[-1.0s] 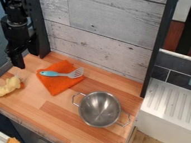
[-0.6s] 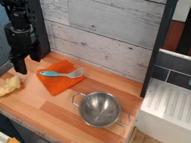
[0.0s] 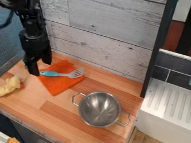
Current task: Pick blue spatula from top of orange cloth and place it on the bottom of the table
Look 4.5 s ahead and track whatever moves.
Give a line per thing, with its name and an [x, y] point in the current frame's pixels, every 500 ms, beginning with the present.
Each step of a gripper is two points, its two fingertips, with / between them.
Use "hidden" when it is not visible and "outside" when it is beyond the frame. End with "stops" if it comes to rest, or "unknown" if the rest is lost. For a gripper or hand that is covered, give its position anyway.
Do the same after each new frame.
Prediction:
blue-handled slotted spatula: [62, 74] [62, 74] [62, 76] [61, 76] [57, 73] [50, 80] [39, 96] [33, 109] [31, 108] [31, 108]
black robot gripper: [37, 76]/[49, 64] [47, 79]/[57, 68] [51, 79]/[56, 73] [51, 78]/[56, 74] [47, 74]/[52, 70] [38, 81]/[45, 76] [27, 97]/[35, 91] [21, 109]/[29, 103] [18, 106]/[29, 98] [17, 100]/[34, 87]

